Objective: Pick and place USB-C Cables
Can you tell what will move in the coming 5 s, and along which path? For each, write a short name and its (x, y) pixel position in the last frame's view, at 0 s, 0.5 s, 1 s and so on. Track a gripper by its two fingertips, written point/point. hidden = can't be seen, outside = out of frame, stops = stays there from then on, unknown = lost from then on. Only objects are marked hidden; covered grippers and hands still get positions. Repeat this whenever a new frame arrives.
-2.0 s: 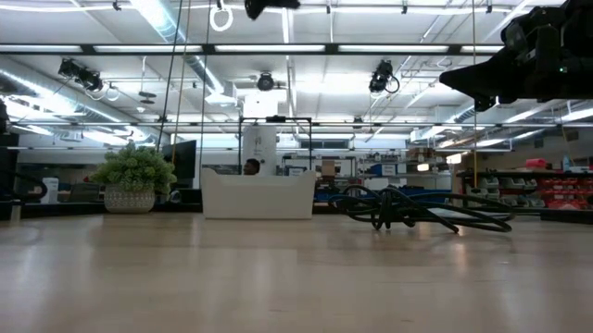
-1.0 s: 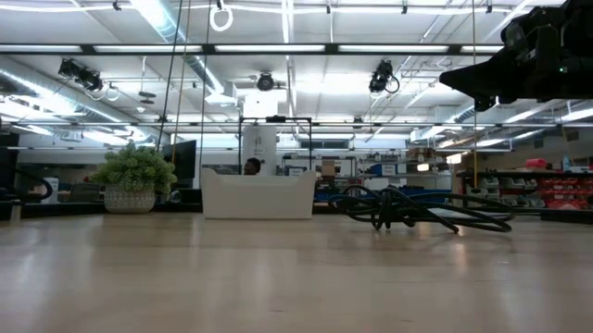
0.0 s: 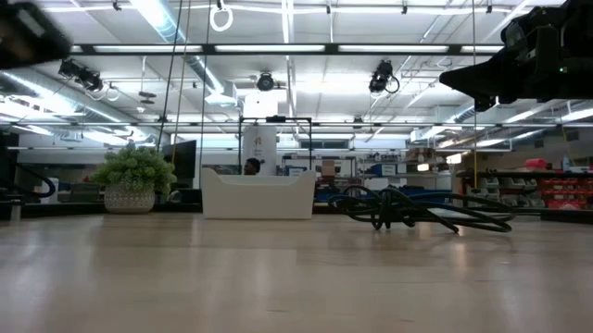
robot's left gripper: outside outside outside outside outside outside outside outside outside outside (309, 47)/(310, 47)

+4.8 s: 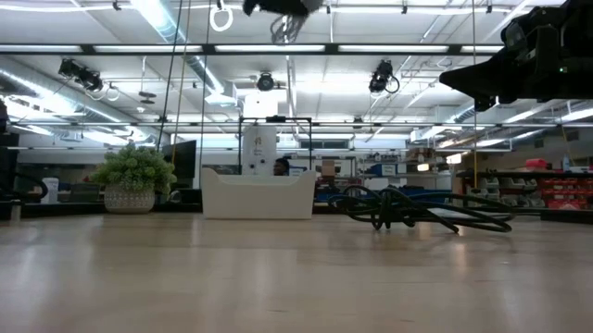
white coiled cable: (296, 15) (304, 81) (270, 141) (261, 166) (259, 180) (258, 186) stops
black coiled cable: (419, 209) (419, 209) (419, 209) (419, 209) (419, 209) (419, 209) (419, 209) (419, 209) (416, 206) (409, 199) (401, 192)
robot's left gripper: (305, 15)/(307, 13) (304, 89)/(304, 89) (267, 145)/(268, 145) (257, 174)/(258, 173) (245, 189)/(247, 189) (256, 177)/(261, 176) (295, 152)/(297, 146) (332, 161)/(340, 148) (364, 184)/(367, 179) (356, 210)/(349, 217) (342, 207)/(342, 208)

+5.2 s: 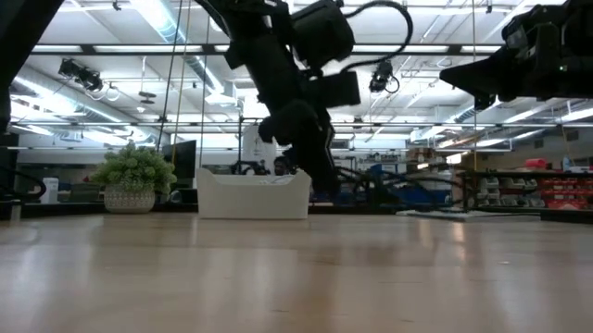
black coiled cable: (398, 189) (376, 122) (354, 46) (334, 9) hidden hidden hidden (275, 94) (260, 135) (260, 159) (262, 170)
robot's left gripper: (339, 192)/(338, 192) (321, 132)/(321, 132) (309, 62)/(309, 61) (301, 13)/(301, 11) outside outside (275, 44)/(276, 43) (250, 85)/(251, 84) (225, 127)/(225, 127) (225, 151)/(225, 151) (229, 164)/(229, 164)

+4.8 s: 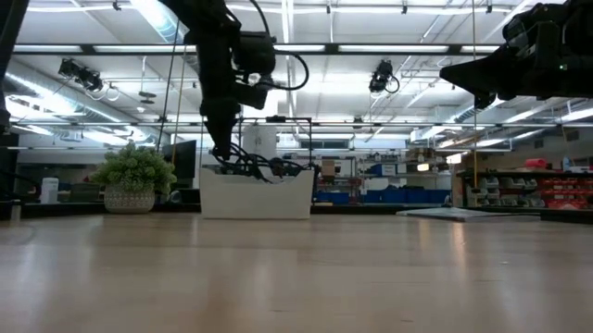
black coiled cable: (261, 166) (264, 176) (269, 178) (269, 178) (269, 178) (269, 178) (268, 181) stops
robot's left gripper: (228, 160)/(228, 160) (231, 172)/(231, 173) (230, 187)/(230, 188) (232, 189)/(232, 189) (226, 183)/(227, 184) (254, 147)/(257, 147) (274, 170)/(276, 170) (264, 187)/(264, 187) (270, 148)/(270, 148) (280, 55)/(280, 55) outside

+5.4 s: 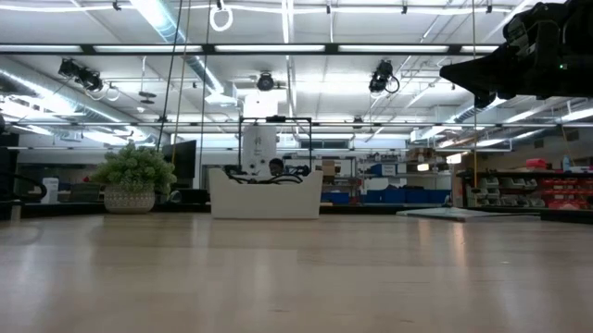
robot's left gripper: outside outside outside outside outside (155, 10)/(155, 10) (164, 46)/(164, 46) (165, 50)/(165, 50) (159, 46)/(159, 46) (160, 76)/(160, 76) (158, 102)/(158, 102)

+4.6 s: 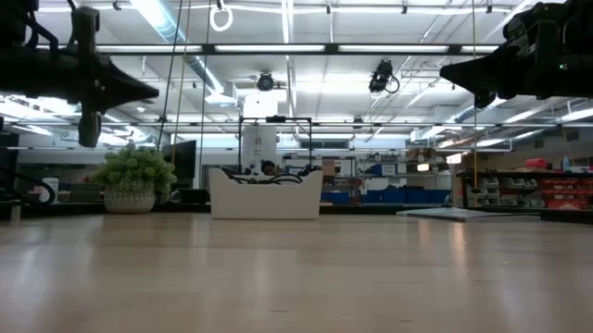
robot's right gripper: (445, 72)/(444, 73) (445, 72)/(444, 73) (444, 72)/(444, 73) (444, 72)/(444, 73) (444, 72)/(444, 73) (448, 96)/(447, 97) stops

